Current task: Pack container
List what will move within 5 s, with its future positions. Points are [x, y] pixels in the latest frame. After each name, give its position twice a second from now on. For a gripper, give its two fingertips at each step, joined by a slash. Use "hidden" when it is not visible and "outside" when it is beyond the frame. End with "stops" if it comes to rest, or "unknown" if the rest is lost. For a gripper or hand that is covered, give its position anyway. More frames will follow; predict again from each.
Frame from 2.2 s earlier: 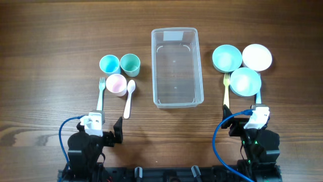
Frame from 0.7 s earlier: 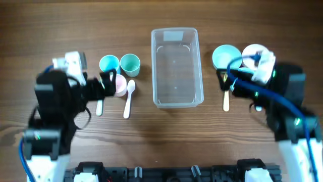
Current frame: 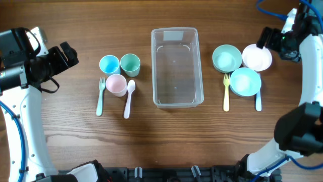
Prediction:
blue bowl: [245, 82] [245, 82] [245, 82] [253, 72] [203, 51] [181, 44] [170, 40] [171, 51] stops
pink bowl: [257, 58] [257, 58] [257, 58] [259, 54] hidden hidden [260, 53] [260, 53] [260, 53] [261, 53] [263, 53]
robot's right gripper: [258, 44]/[282, 53] [246, 80]/[266, 87] [254, 86]/[264, 91] [266, 83]/[266, 83] [220, 59]/[220, 59] [184, 44]/[184, 44] [185, 39]/[185, 39] [179, 38]/[189, 39] [283, 38]/[299, 49] [270, 55]/[282, 63] [271, 58]/[278, 63]

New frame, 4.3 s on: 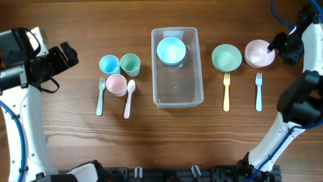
pink bowl: [260, 54] [262, 53] [265, 52] [197, 35] [172, 42] [171, 49] stops
green bowl: [227, 58] [227, 58] [227, 58] [227, 58] [227, 58] [227, 58] [227, 57] [228, 57] [229, 56] [201, 35] [175, 44]
robot's right gripper: [270, 52]/[283, 61] [271, 57]/[279, 62] [273, 64]/[273, 64] [212, 25]/[212, 25] [183, 43]/[183, 43] [192, 21]/[208, 20] [241, 56]/[253, 61] [238, 62]/[245, 65] [243, 60]/[243, 60] [190, 36]/[190, 36] [184, 41]/[184, 41]

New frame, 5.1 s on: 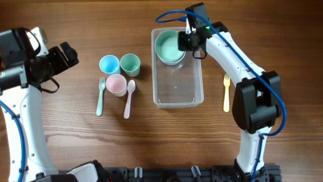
blue fork: [258, 92] [258, 92] [258, 92] [257, 92] [253, 92] [252, 97] [202, 81] [178, 82] [182, 94] [180, 102] [180, 102]
robot's right gripper: [182, 44]/[185, 44] [229, 30]/[248, 33] [239, 86]/[257, 91] [249, 96]/[265, 101] [249, 89]/[255, 91] [250, 96]/[251, 96] [200, 67]/[202, 66] [174, 83]/[174, 82] [174, 94]/[174, 85] [209, 48]/[229, 49] [224, 89]/[239, 94]

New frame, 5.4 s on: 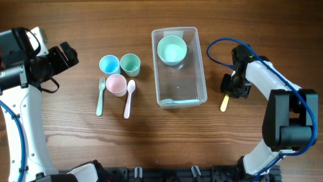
yellow fork: [228, 93] [214, 52] [180, 88] [181, 93] [179, 95] stops
robot's left gripper: [51, 66]/[75, 53] [51, 66]/[75, 53] [51, 66]/[75, 53] [51, 66]/[75, 53] [51, 66]/[75, 53] [53, 65]/[77, 53] [82, 69]/[108, 62] [95, 83]/[112, 79] [101, 84]/[111, 82] [103, 87]/[108, 86] [115, 84]/[115, 84]
robot's right gripper: [228, 95]/[229, 95] [209, 56]/[211, 55] [180, 89]/[180, 88] [178, 95]/[179, 89] [232, 35]/[258, 36] [279, 44]/[306, 61] stops

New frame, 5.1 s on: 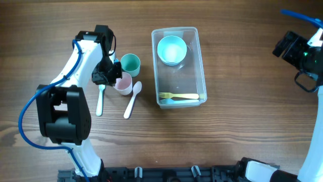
pink cup: [123, 83] [151, 71] [179, 59] [178, 68] [180, 70] [180, 70] [180, 70] [180, 70] [180, 70] [181, 71] [185, 70]
blue cup: [110, 66] [110, 66] [110, 66] [110, 66] [110, 66] [112, 60] [114, 53] [117, 45] [139, 52] [167, 63] [188, 66]
robot's left gripper: [114, 85]/[114, 85] [132, 67]/[132, 67] [171, 58]/[171, 58] [167, 65]/[169, 66] [148, 50]/[164, 52] [87, 67]/[105, 62] [96, 69]/[107, 66] [98, 55]/[98, 55] [173, 65]/[173, 66] [174, 62]/[174, 62] [163, 59]/[176, 66]

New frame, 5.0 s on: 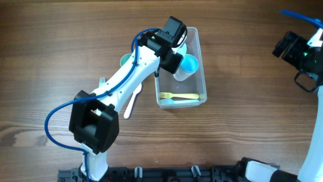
green cup: [130, 65] [130, 65] [128, 64] [146, 56] [170, 57] [183, 66] stops
robot's left gripper: [163, 59]/[176, 66] [112, 53]/[130, 51] [115, 69]/[123, 68] [131, 57]/[131, 57] [177, 56]/[177, 56] [170, 60]/[176, 63] [146, 38]/[169, 45] [96, 78]/[115, 75] [97, 96]/[109, 94] [99, 94]/[108, 94] [103, 95]/[103, 95]

